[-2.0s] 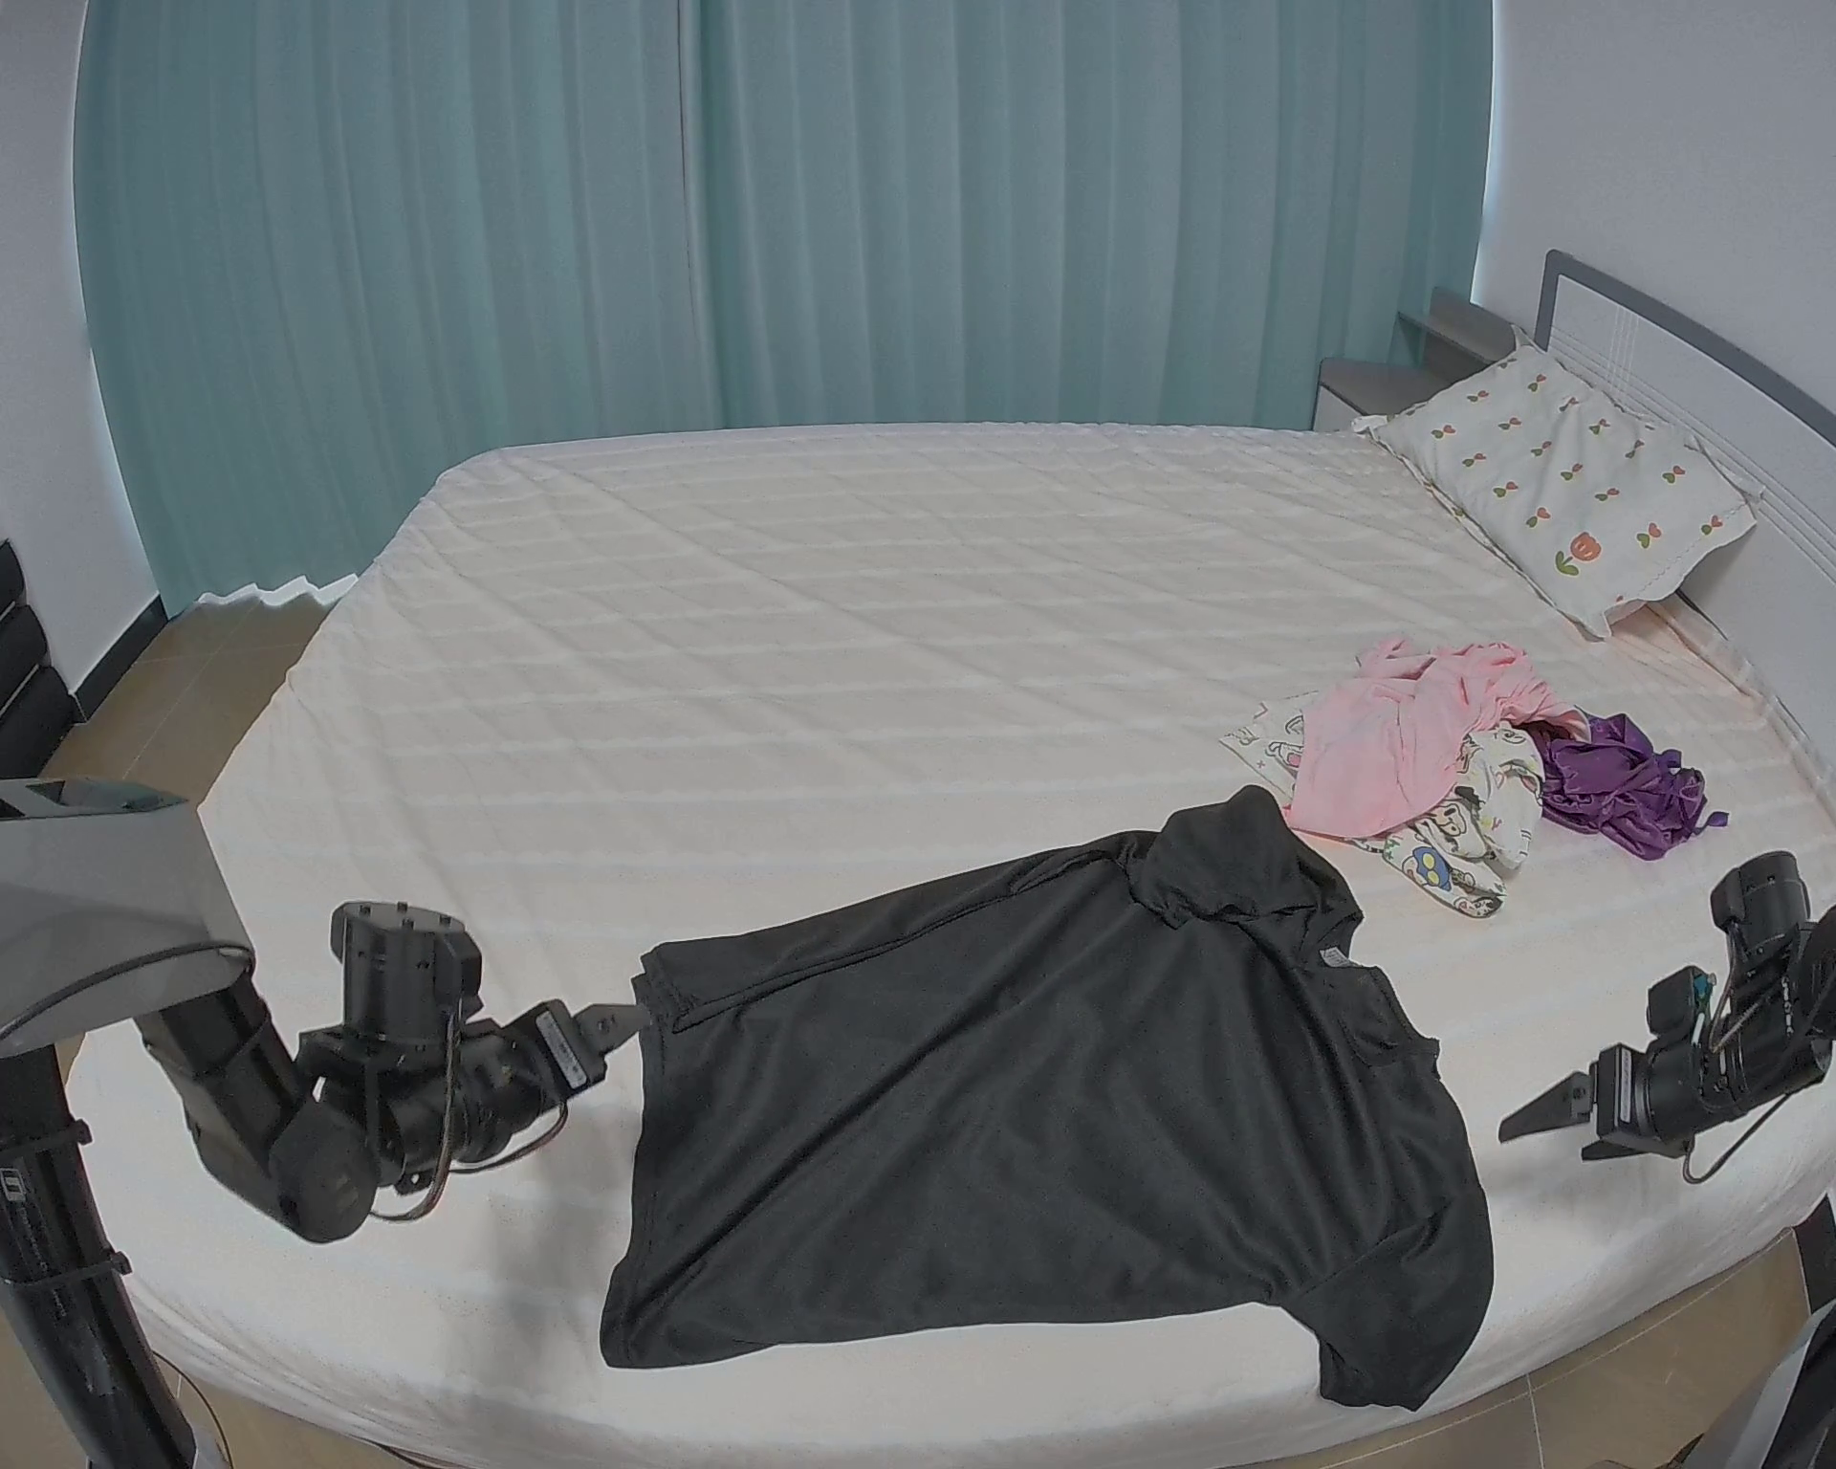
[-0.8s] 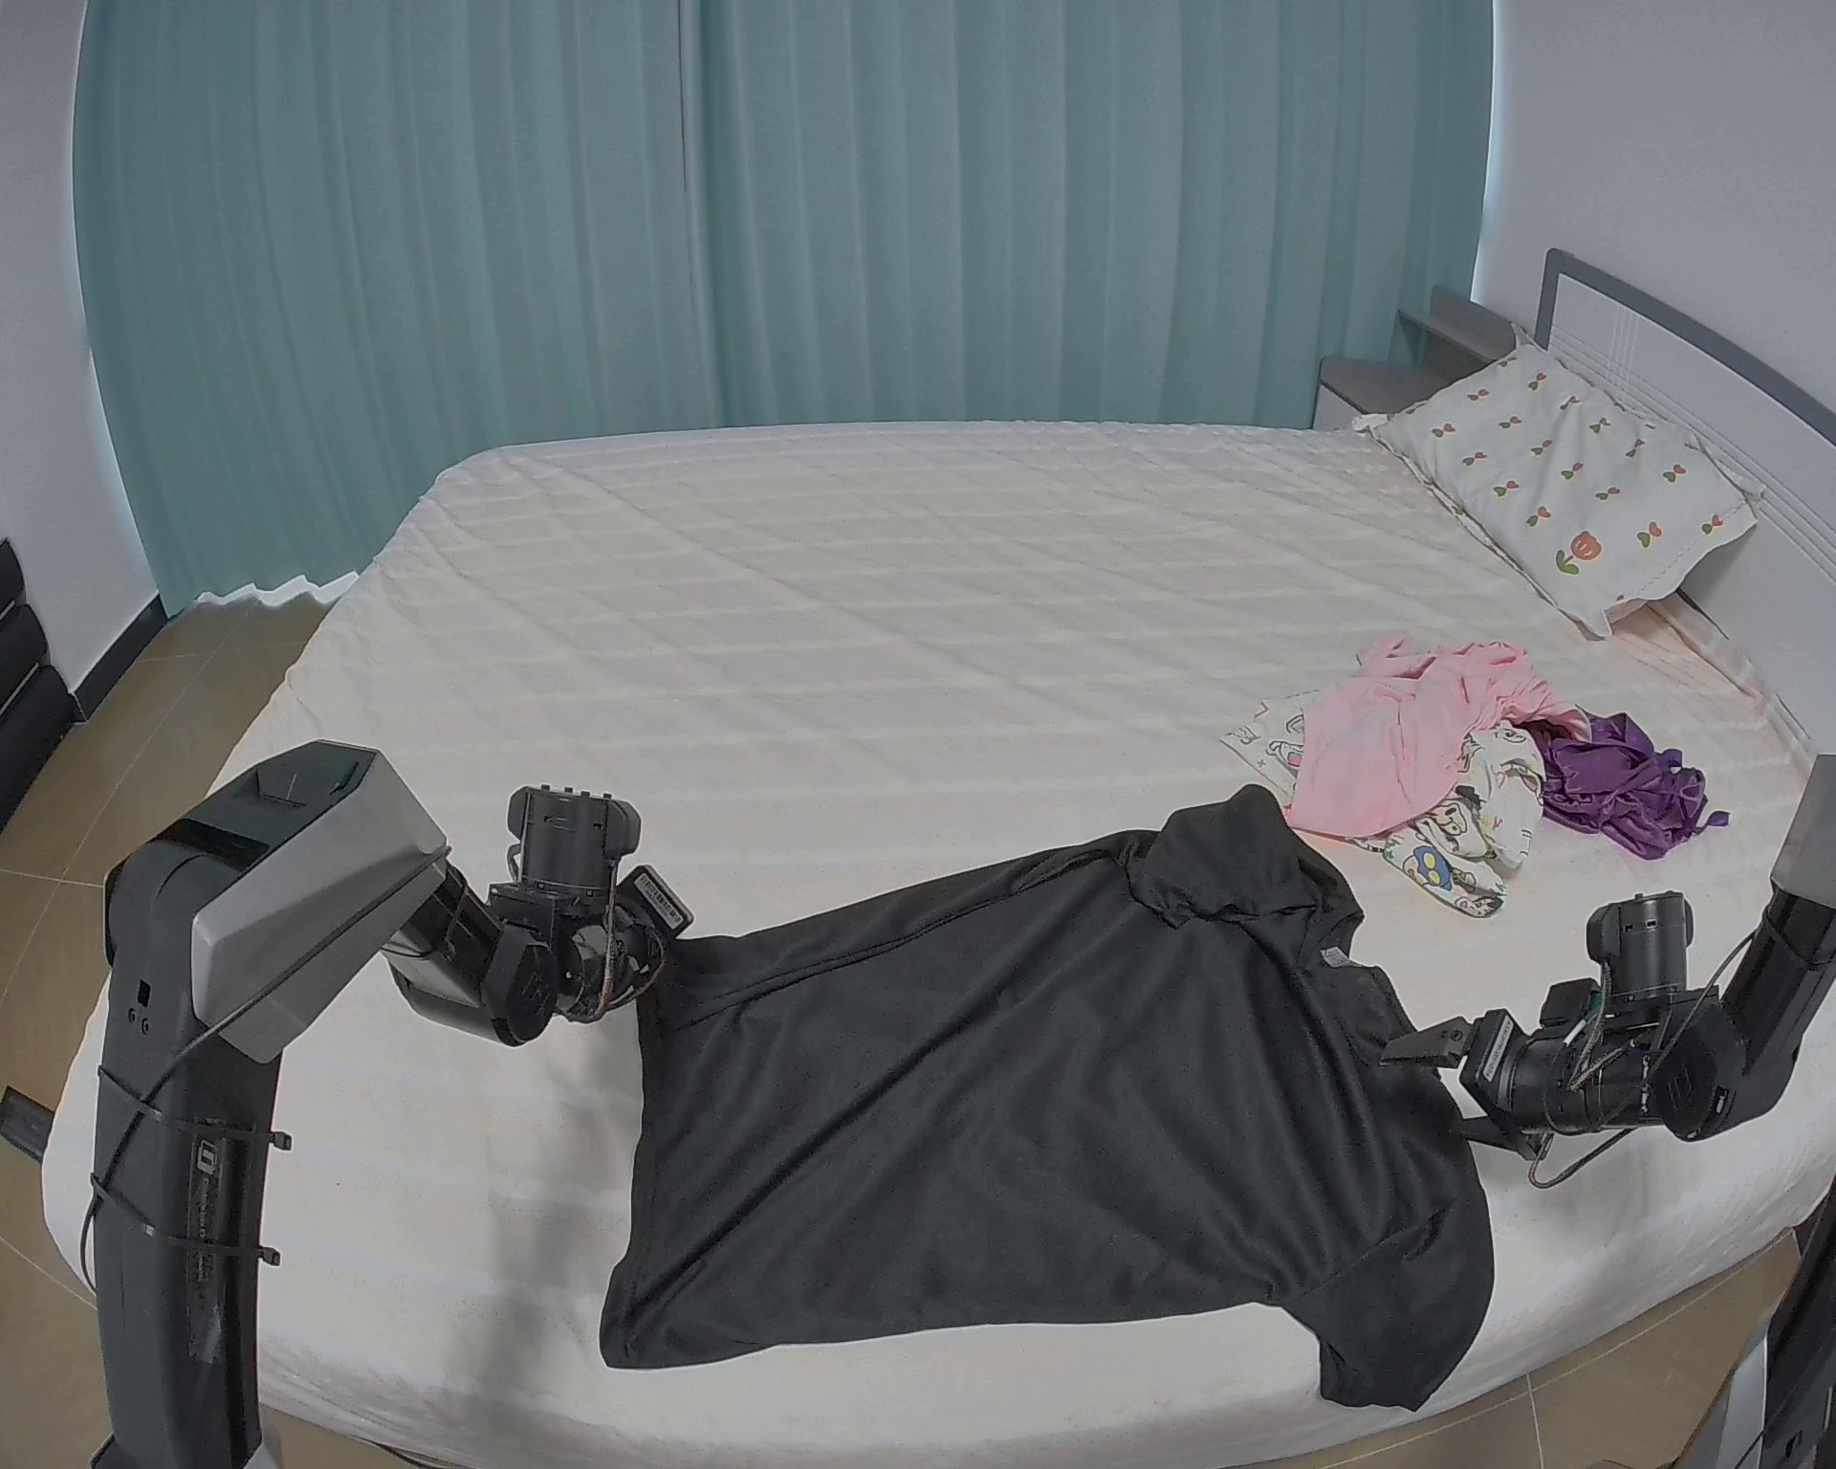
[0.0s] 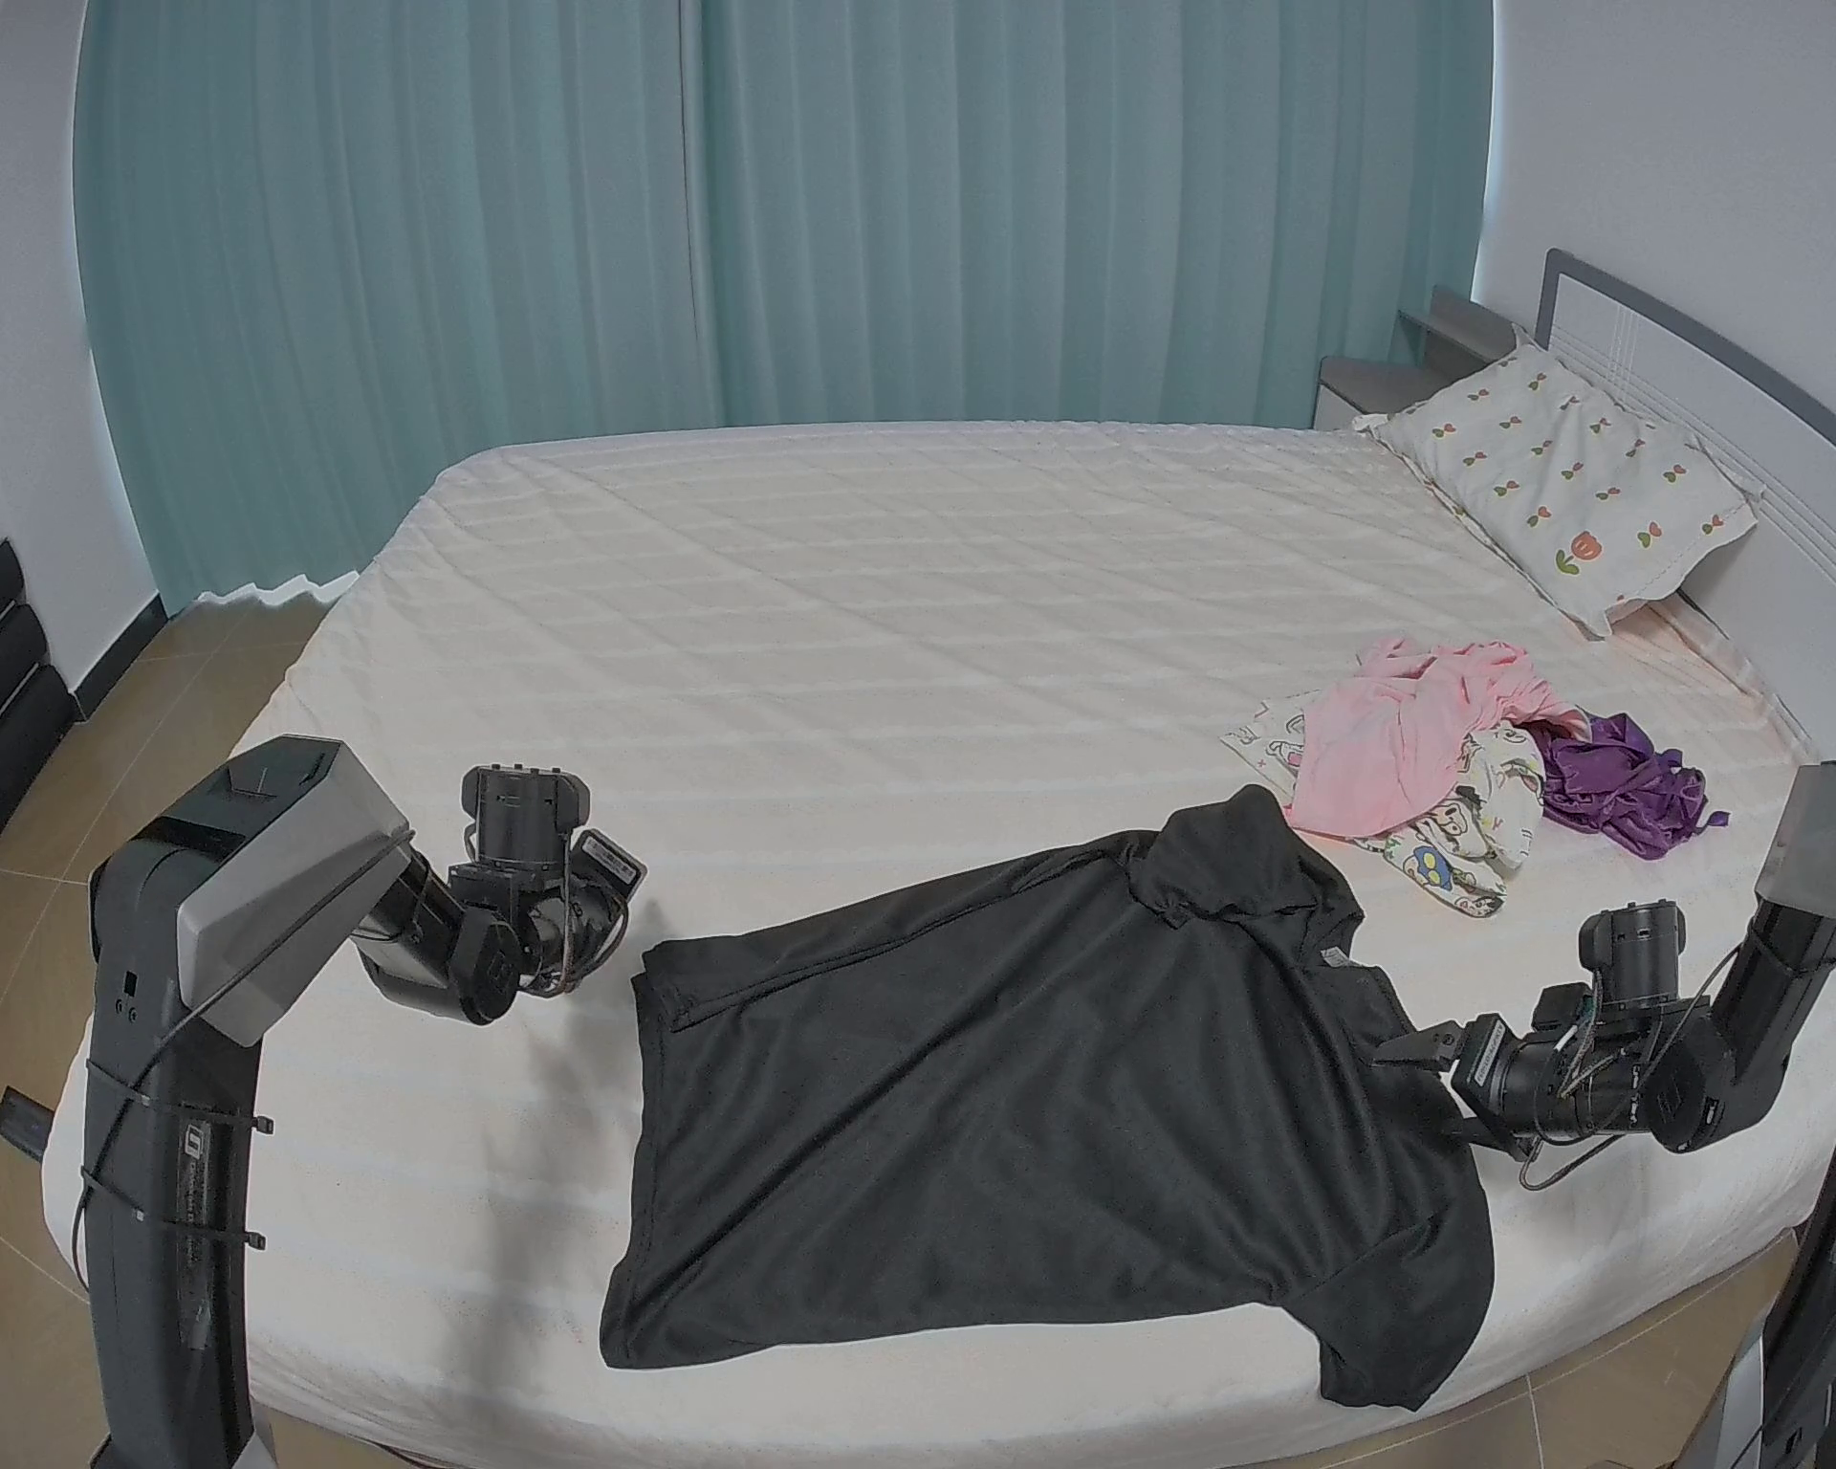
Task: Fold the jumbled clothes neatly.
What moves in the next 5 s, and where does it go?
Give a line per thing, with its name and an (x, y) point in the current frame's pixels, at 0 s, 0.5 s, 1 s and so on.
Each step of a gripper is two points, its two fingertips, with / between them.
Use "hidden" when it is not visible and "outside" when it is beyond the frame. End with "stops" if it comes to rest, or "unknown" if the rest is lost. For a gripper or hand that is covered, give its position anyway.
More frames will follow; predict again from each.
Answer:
robot's left gripper: (609, 916)/(635, 874) (615, 967)/(682, 874) (613, 971)/(680, 878) (629, 984)/(699, 893) (651, 987)/(725, 898) (657, 945)/(677, 925) (603, 873)/(607, 867) (558, 901)/(608, 831) (554, 921)/(610, 826) (566, 935)/(623, 838) (566, 950)/(622, 853)
robot's right gripper: (1381, 1054)/(1446, 1122) (1364, 1143)/(1444, 1180) (1377, 1238)/(1471, 1254) (1363, 1186)/(1456, 1193) (1348, 1195)/(1443, 1198) (1350, 1193)/(1446, 1195) (1352, 1181)/(1447, 1184) (1347, 1153)/(1442, 1161) (1332, 1058)/(1429, 1080) (1333, 973)/(1424, 1005) (1376, 965)/(1381, 969)

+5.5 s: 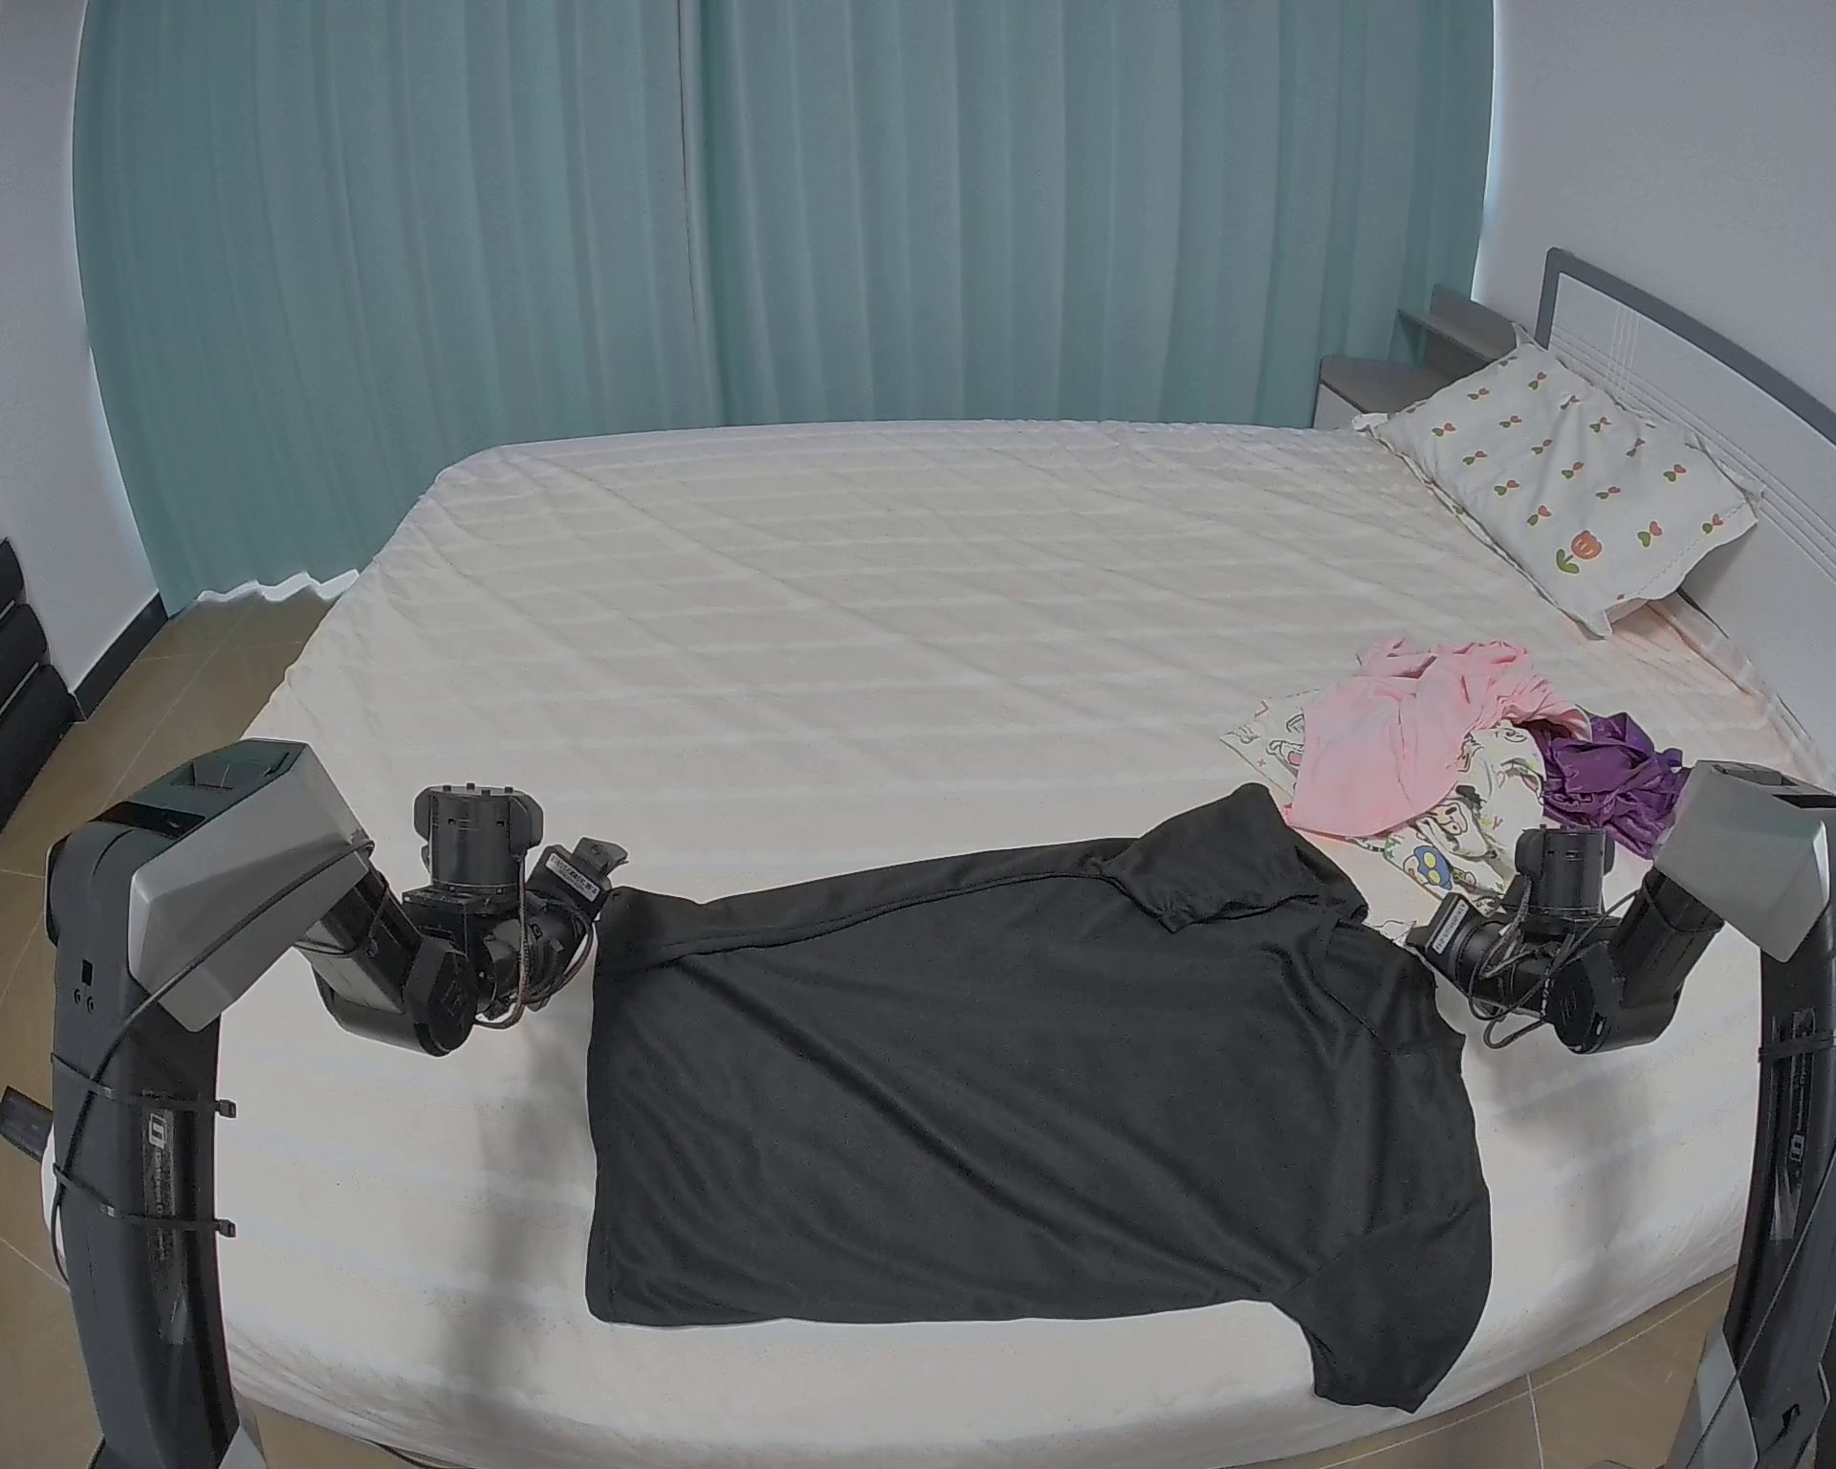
black T-shirt: (1050, 1093) (1050, 1093) (1051, 1068) (1052, 1036) (1053, 1004) (1047, 1007) (1048, 1009) (1049, 1023) (1044, 1059) (1041, 1073) (1041, 1087)
robot's left gripper: (563, 955)/(620, 858) (551, 958)/(611, 856) (581, 1179)/(664, 1084) (601, 1199)/(695, 1116) (630, 1179)/(636, 1175) (592, 1203)/(598, 1199) (602, 1209)/(608, 1205) (593, 1240)/(600, 1237) (568, 1298)/(575, 1296) (526, 1268)/(643, 1232) (535, 1143)/(609, 1046)
robot's right gripper: (1414, 936)/(1429, 951) (1420, 928)/(1480, 998) (1449, 991)/(1508, 1067) (1437, 1020)/(1496, 1097) (1416, 1112)/(1491, 1159) (1384, 1173)/(1464, 1204) (1392, 1199)/(1403, 1203) (1444, 1217)/(1449, 1218) (1471, 1255)/(1476, 1255) (1442, 1211)/(1528, 1217) (1436, 1133)/(1510, 1166)

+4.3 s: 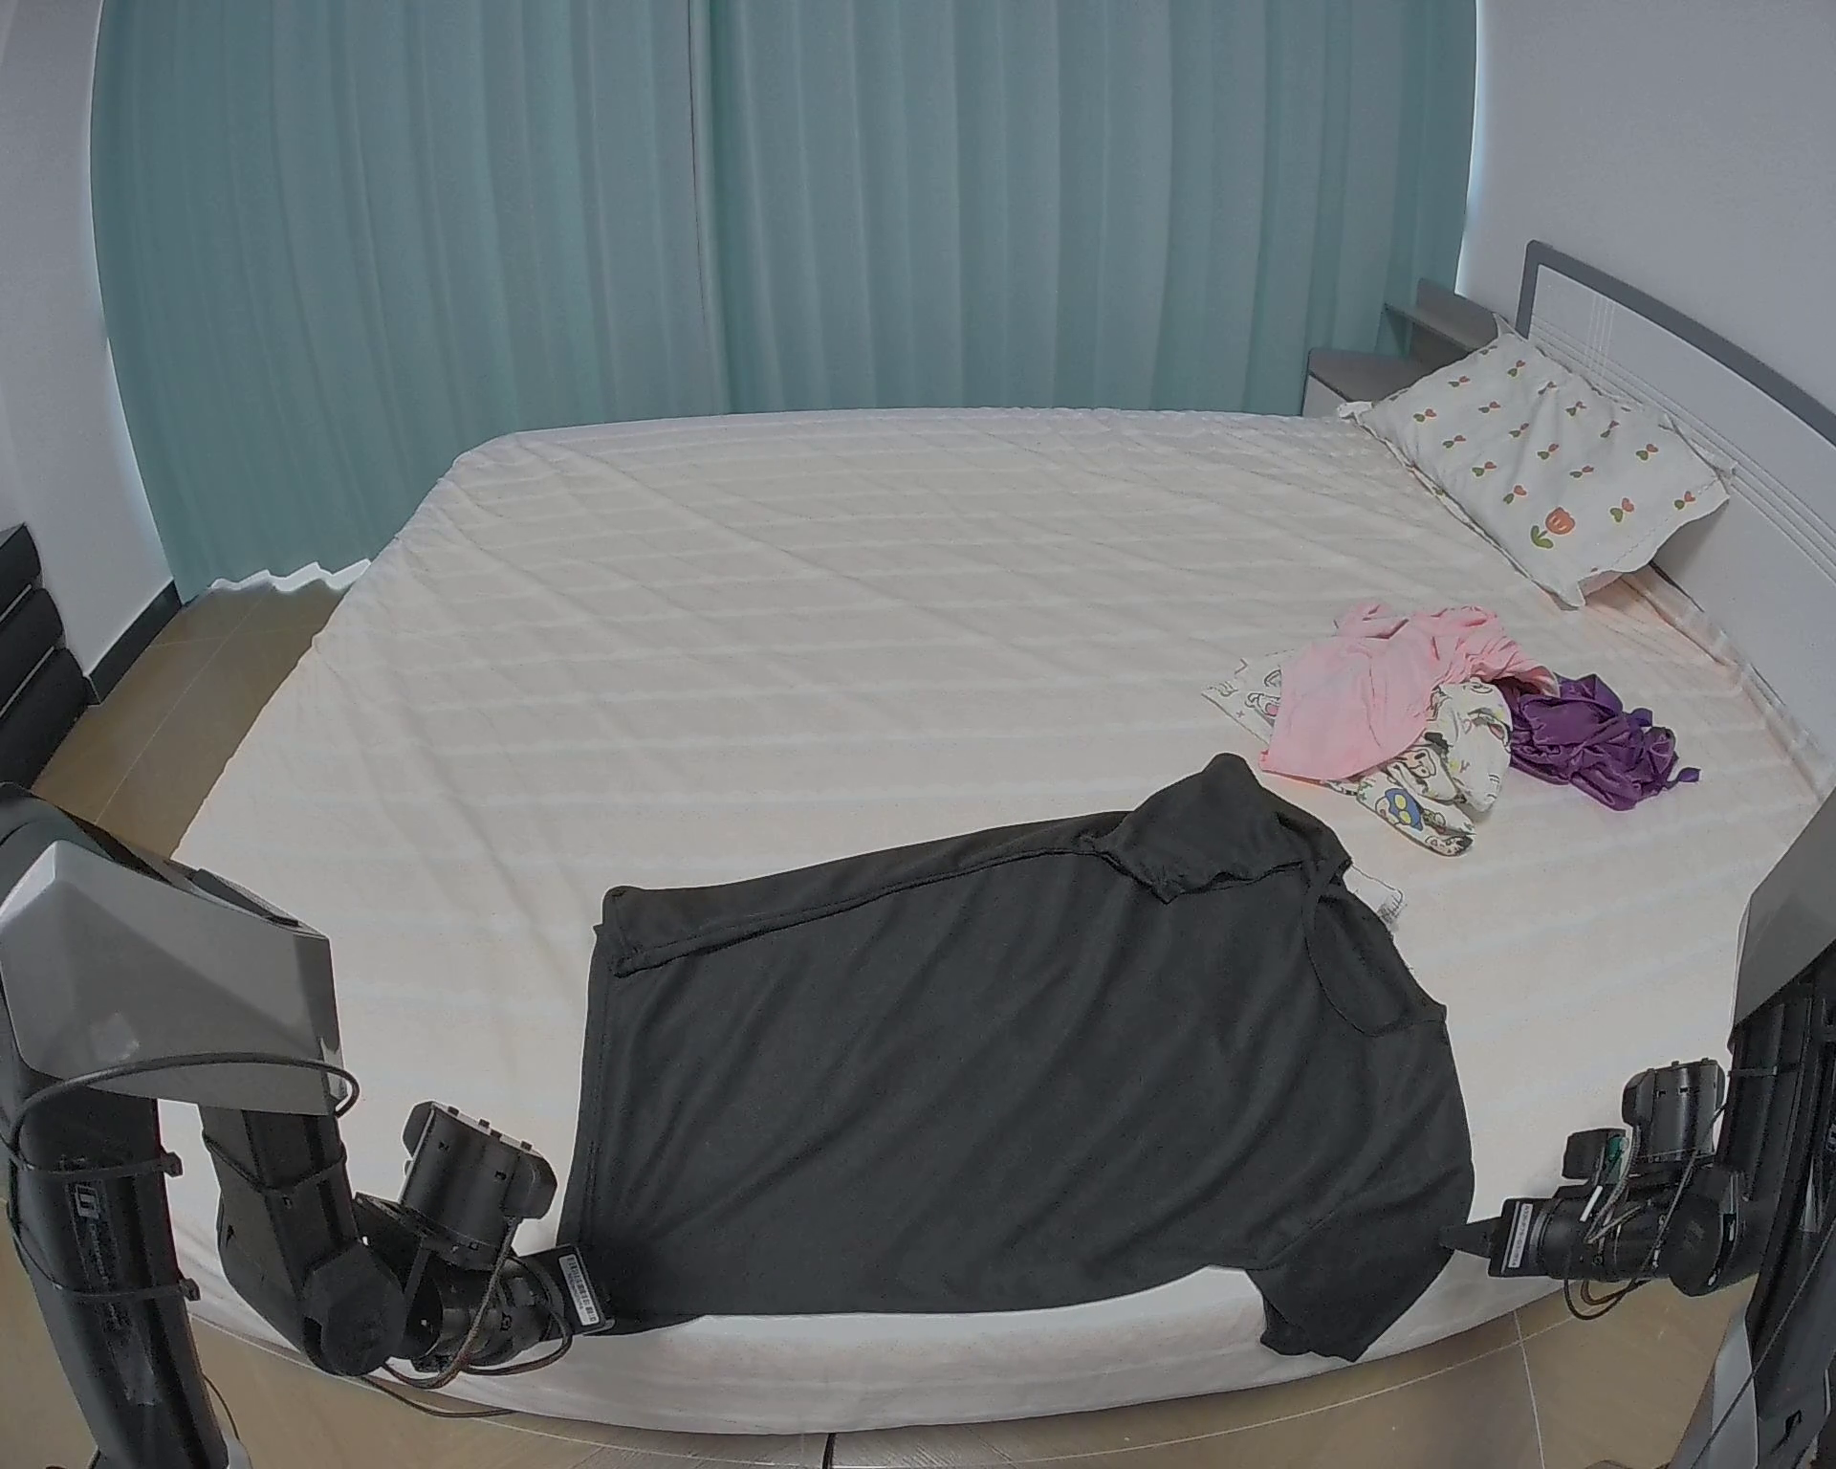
black T-shirt: (1041, 1073) (1041, 1073) (1041, 1107) (1041, 1154) (1041, 1191) (1041, 1191) (1041, 1189) (1041, 1183) stops
robot's left gripper: (548, 1306)/(596, 1295) (523, 1200)/(629, 1140) (518, 1152)/(573, 1040) (522, 1149)/(569, 1042) (538, 1190)/(590, 1088) (544, 1213)/(599, 1112) (545, 1217)/(601, 1118) (543, 1221)/(601, 1122) (547, 1228)/(609, 1131) (548, 1209)/(606, 1110) (561, 1082)/(630, 984)
robot's right gripper: (1450, 1236)/(1502, 1238) (1447, 1151)/(1522, 1181) (1414, 1125)/(1487, 1159) (1384, 1055)/(1446, 1112) (1274, 919)/(1336, 1001) (1189, 909)/(1256, 990) (1223, 887)/(1227, 892) (1208, 764)/(1213, 768) (1179, 644)/(1239, 720) (1200, 751)/(1264, 825) (1240, 836)/(1305, 913)

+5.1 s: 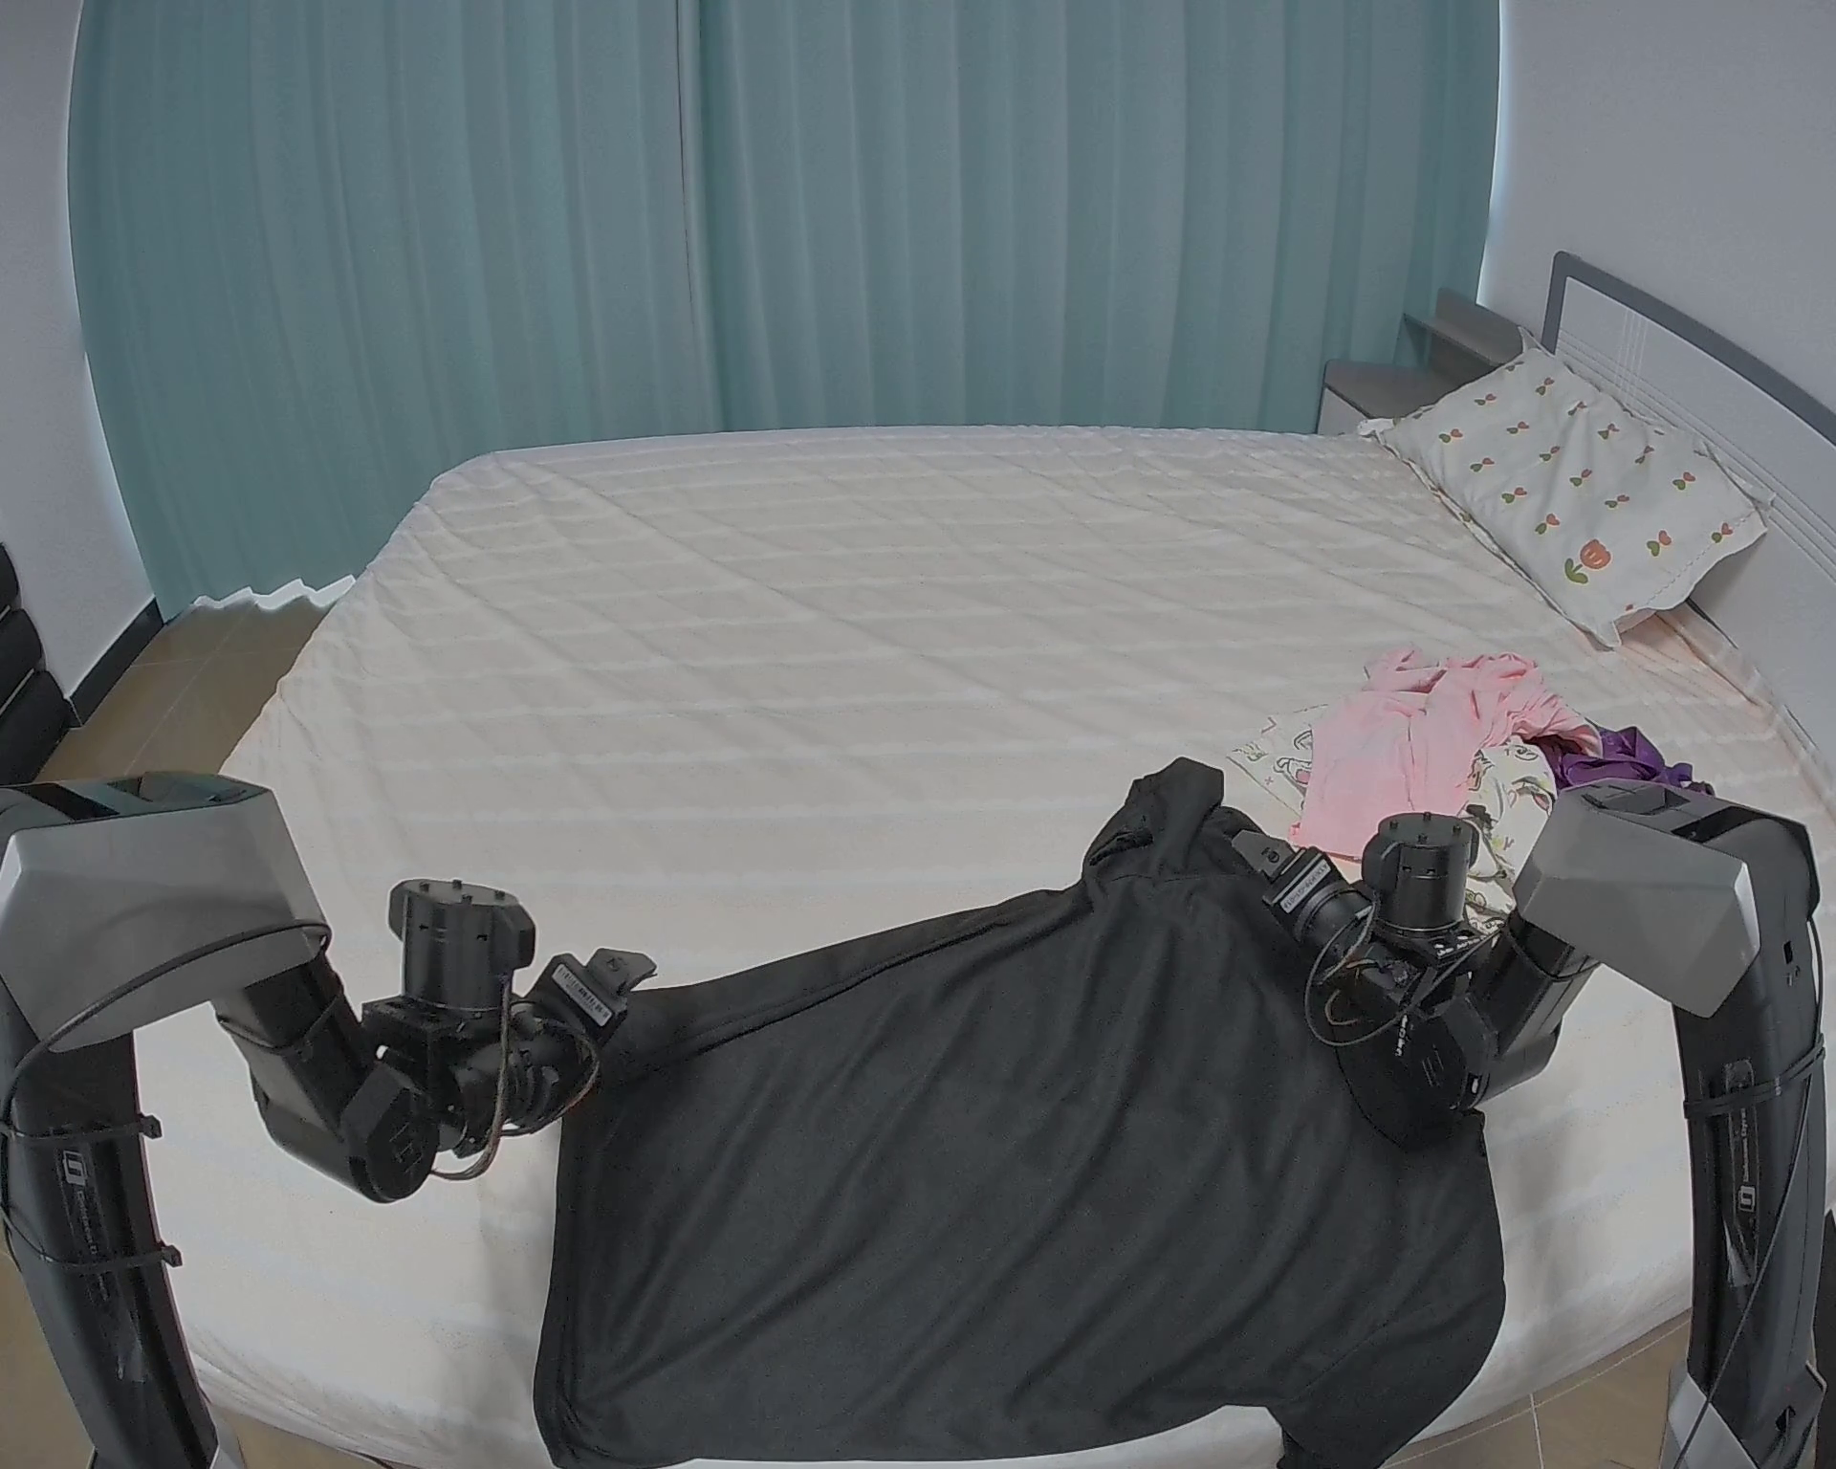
robot's left gripper: (575, 1068)/(648, 970) (635, 1082)/(721, 993) (633, 1110)/(727, 1026) (616, 1020)/(705, 937) (490, 838)/(560, 750) (530, 910)/(602, 828) (545, 990)/(623, 916) (589, 948)/(603, 935) (543, 895)/(547, 890) (531, 905)/(534, 901) (532, 916)/(536, 911)
robot's right gripper: (1244, 839)/(1306, 918) (1247, 858)/(1307, 938) (1246, 864)/(1307, 944) (1246, 864)/(1307, 944) (1247, 864)/(1307, 943) (1247, 871)/(1307, 951) (1247, 872)/(1308, 951) (1260, 866)/(1319, 946) (1312, 811)/(1362, 894) (1247, 800)/(1325, 847) (1214, 819)/(1296, 854)

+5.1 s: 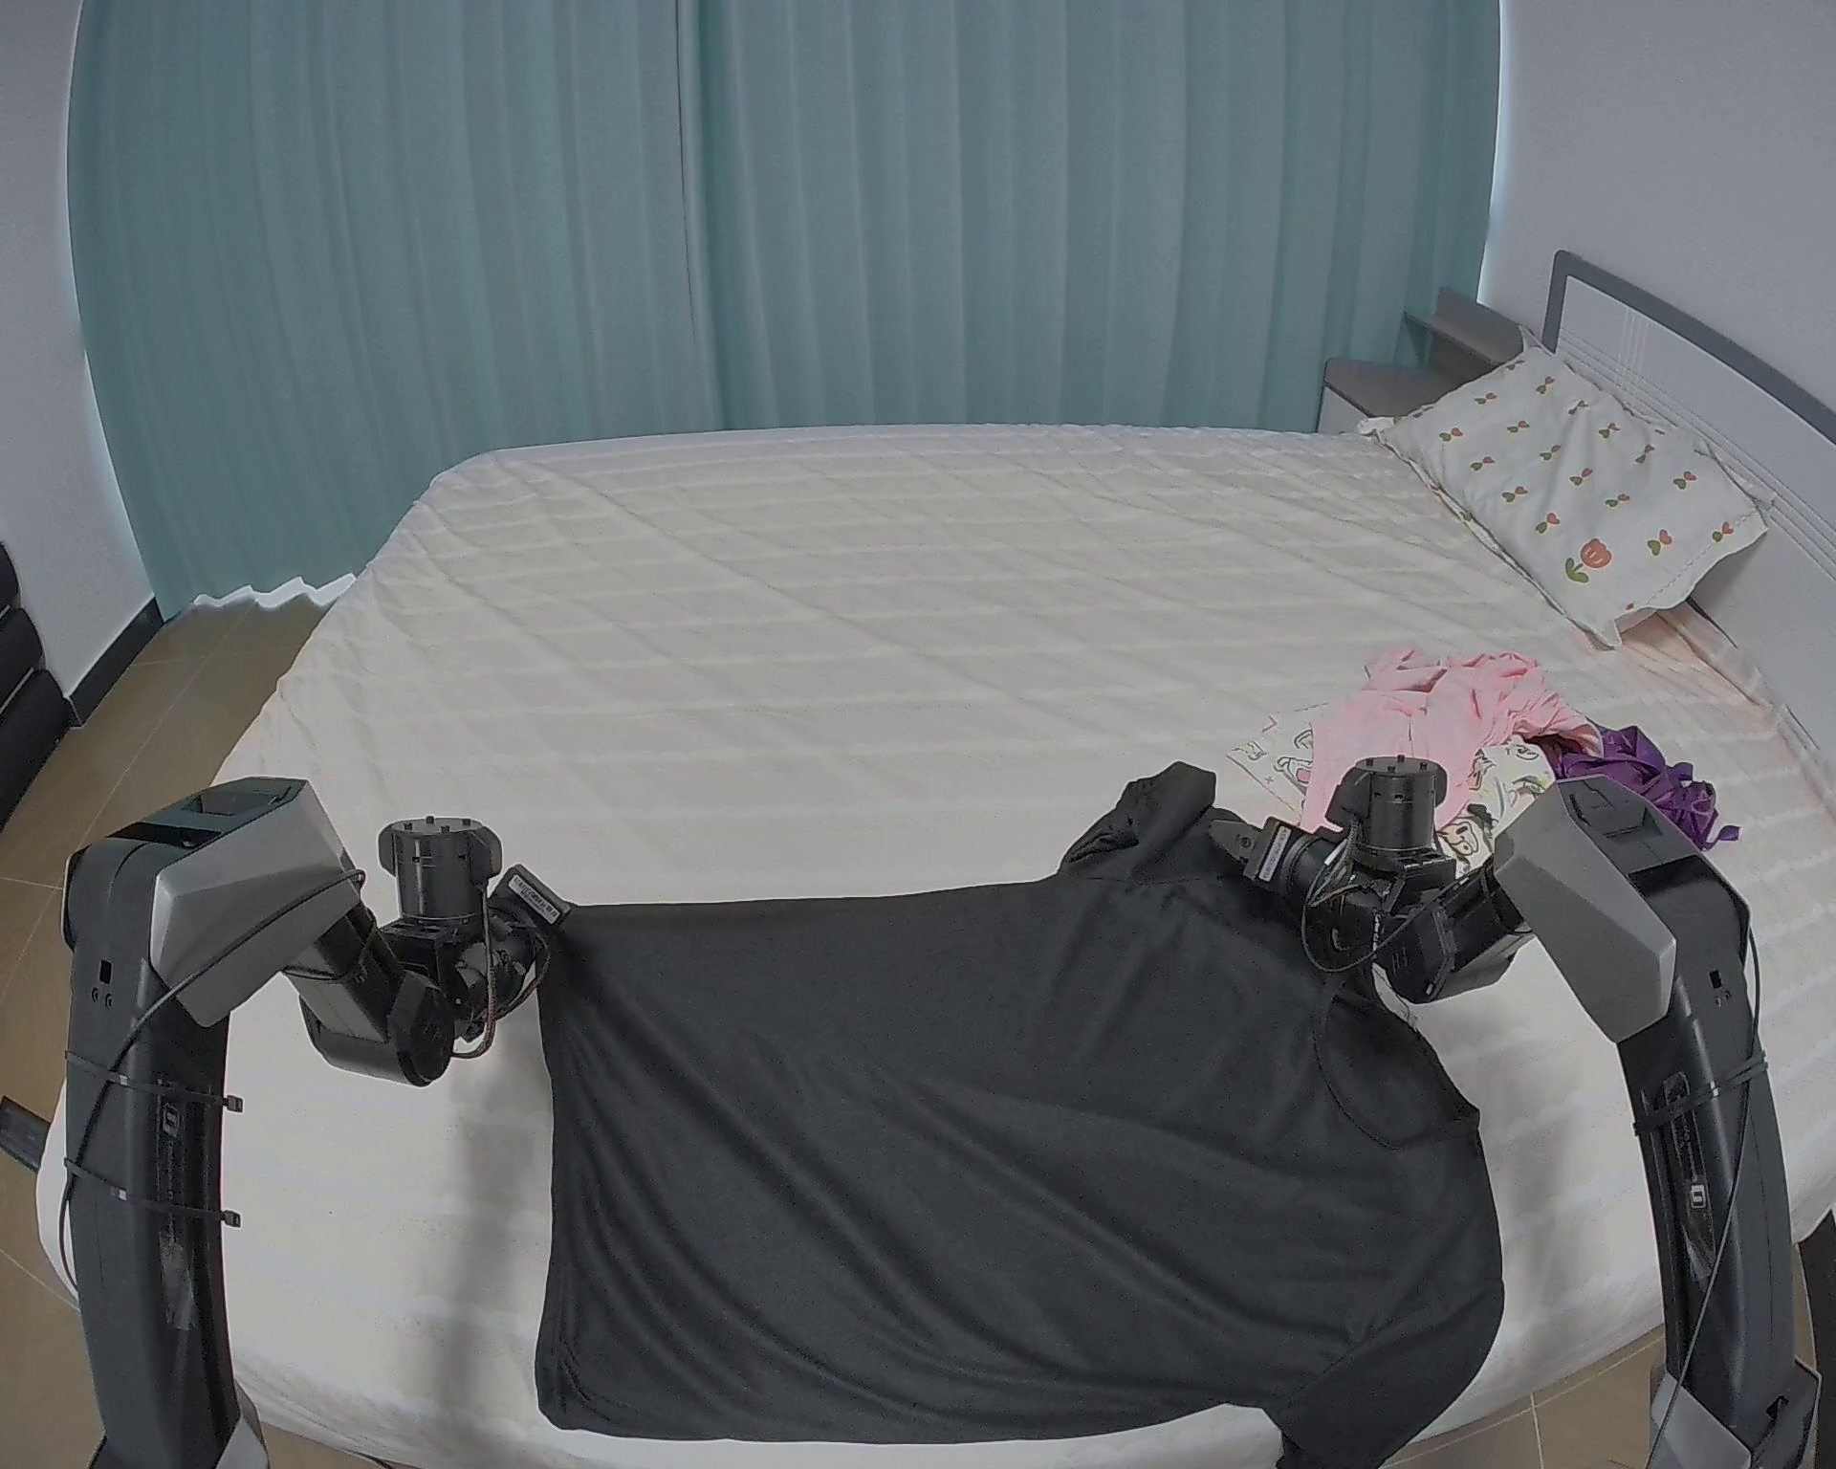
black T-shirt: (1024, 1145) (1027, 1145) (1027, 1145) (1027, 1145) (1029, 1111) (1031, 1077) (1032, 1040) (1030, 998) stops
robot's left gripper: (533, 916)/(537, 912) (532, 918)/(535, 913) (532, 920)/(535, 915) (532, 922)/(536, 917) (487, 945)/(548, 855) (503, 1075)/(573, 979) (546, 1228)/(628, 1140) (561, 1240)/(645, 1157) (571, 1249)/(631, 1210) (566, 1208)/(571, 1204) (563, 1203)/(568, 1199)
robot's right gripper: (1220, 826)/(1291, 857) (1308, 844)/(1312, 847) (1275, 817)/(1351, 864) (1306, 826)/(1378, 886) (1320, 870)/(1392, 939) (1362, 956)/(1428, 1036) (1370, 1014)/(1429, 1096) (1366, 1028)/(1425, 1109) (1373, 1041)/(1435, 1115) (1398, 1067)/(1458, 1125) (1373, 1071)/(1422, 1111)

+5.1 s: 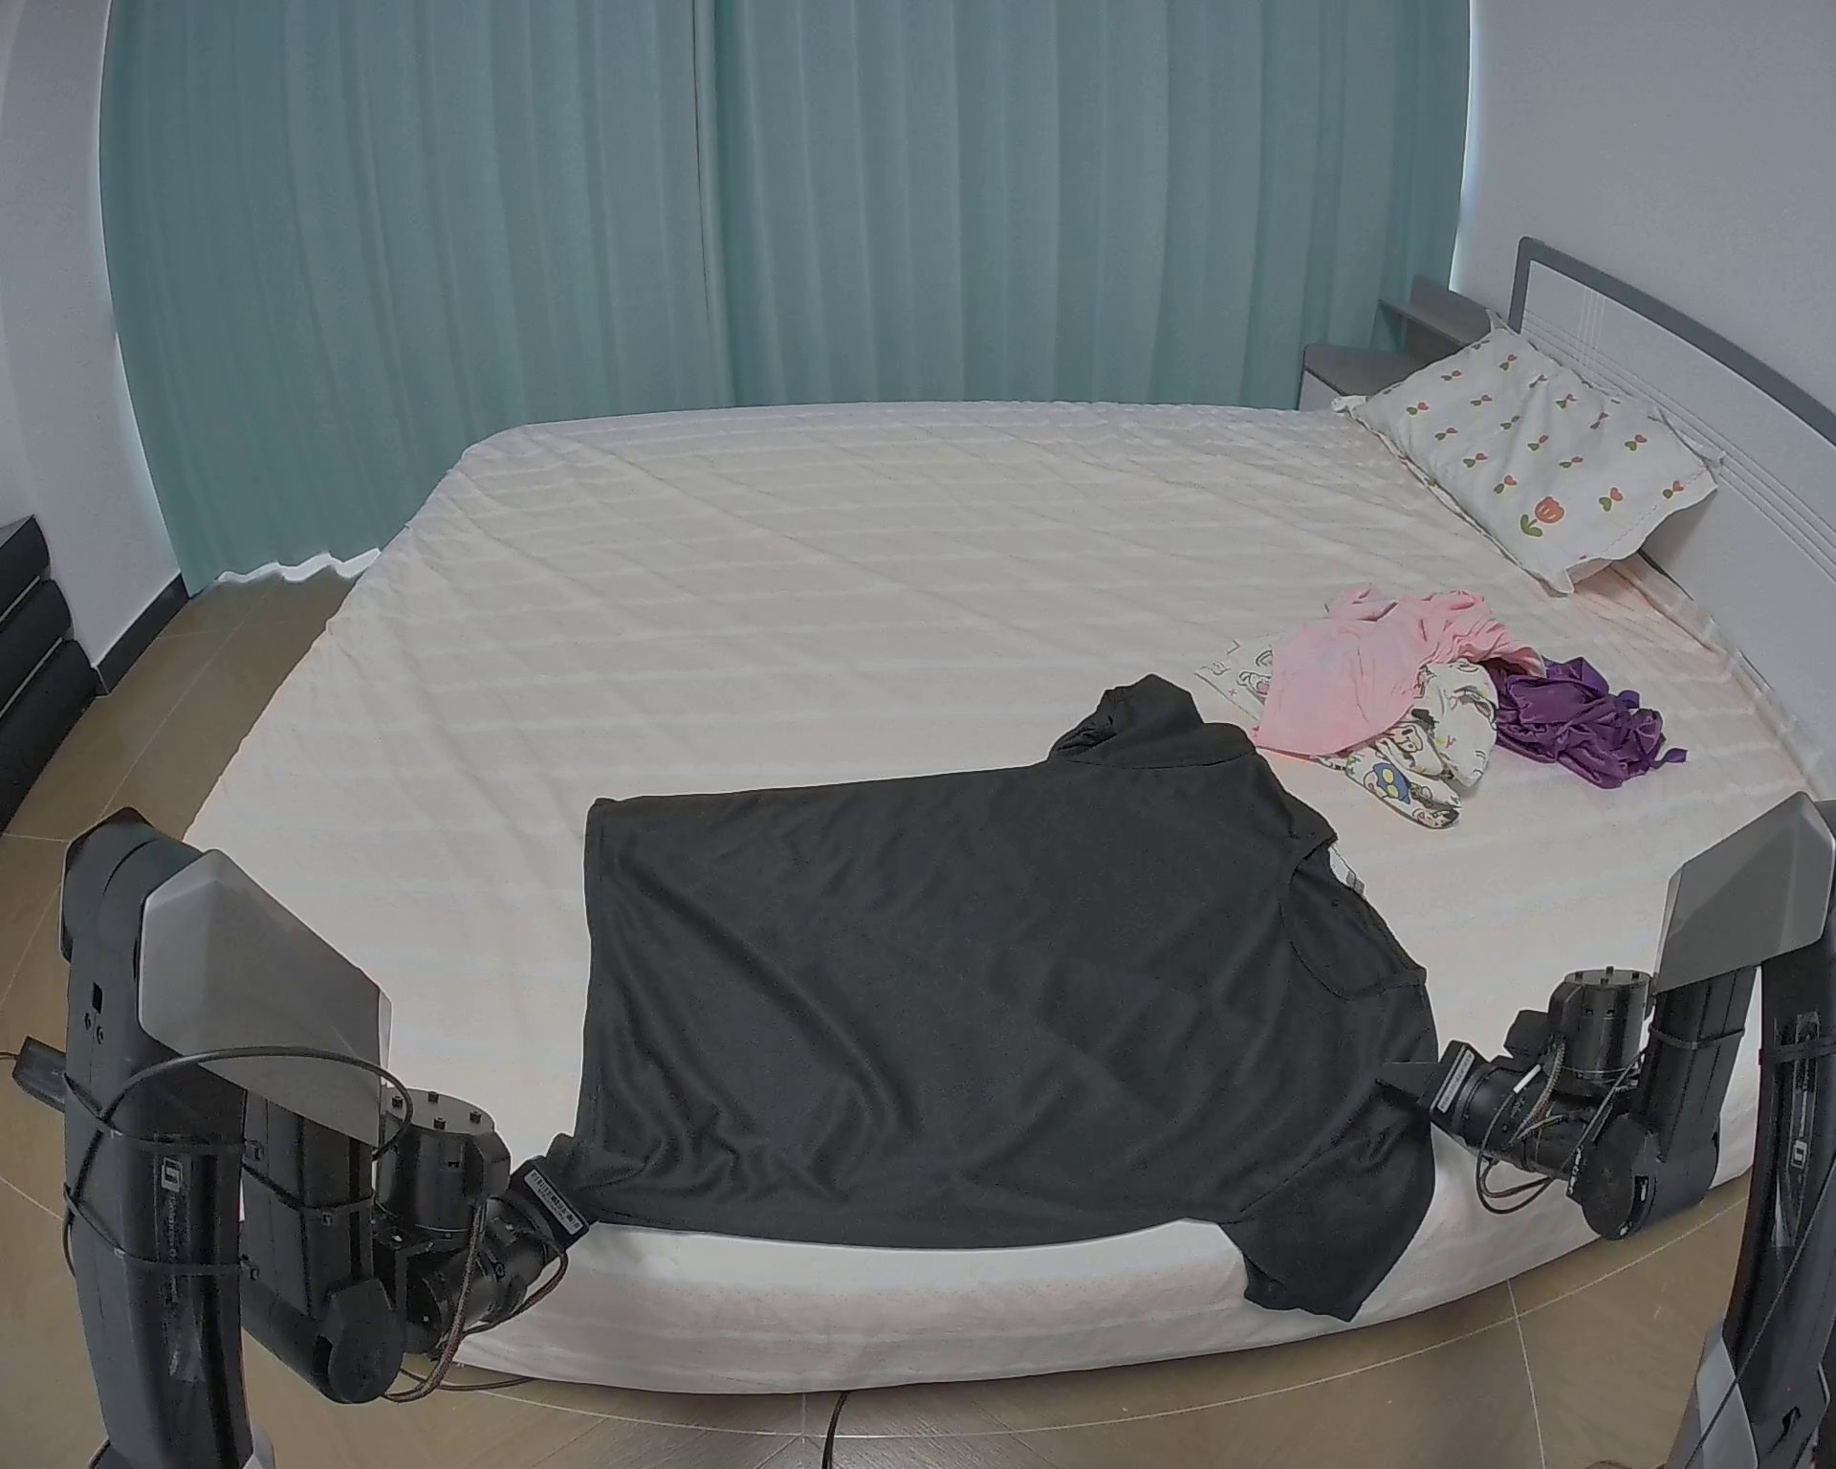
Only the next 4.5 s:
black T-shirt: (1024, 996) (1020, 991) (1016, 987) (1013, 984) (1013, 984) (1013, 984) (1013, 984) (1013, 984) (1012, 1010) (1010, 1037)
robot's right gripper: (1385, 1068)/(1409, 1088) (1365, 980)/(1370, 985) (1374, 963)/(1434, 1017) (1368, 1086)/(1434, 1126) (1349, 1203)/(1425, 1218) (1345, 1211)/(1420, 1216) (1358, 1241)/(1386, 1242) (1397, 1233)/(1400, 1233) (1432, 1257)/(1437, 1257) (1465, 1277)/(1470, 1276)

